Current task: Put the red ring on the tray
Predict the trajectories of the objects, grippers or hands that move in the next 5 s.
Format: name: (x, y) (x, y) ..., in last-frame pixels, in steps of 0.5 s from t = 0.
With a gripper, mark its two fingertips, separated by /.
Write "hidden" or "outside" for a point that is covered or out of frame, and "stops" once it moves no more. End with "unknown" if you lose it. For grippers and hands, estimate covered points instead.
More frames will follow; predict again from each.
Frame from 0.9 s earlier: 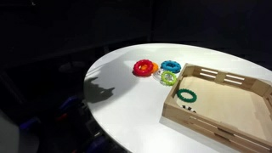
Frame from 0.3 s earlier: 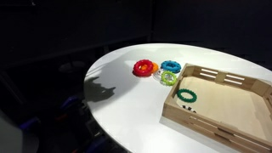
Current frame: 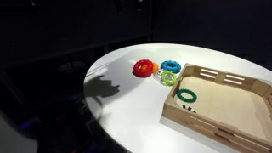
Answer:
red ring: (143, 68) (143, 68) (143, 68) (143, 68) (143, 68) (143, 68) (143, 68) (145, 68) (151, 62) (168, 56) (193, 59)
black gripper: (119, 11)/(139, 10) (122, 32)/(139, 34) (124, 45)/(138, 47) (126, 51)/(139, 53) (129, 56)/(141, 59) (131, 61)/(143, 63) (134, 66)/(141, 68) (137, 68)/(141, 69) (144, 62)/(147, 63) (158, 56)/(162, 57) (179, 59)/(185, 60)

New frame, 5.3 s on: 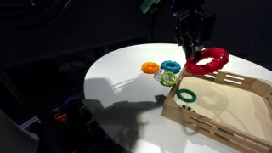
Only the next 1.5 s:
red ring: (207, 61) (193, 93) (193, 95) (193, 95)
black gripper: (190, 61)/(198, 62) (180, 57)/(199, 59) (157, 39)/(179, 42) (144, 18)/(164, 21)

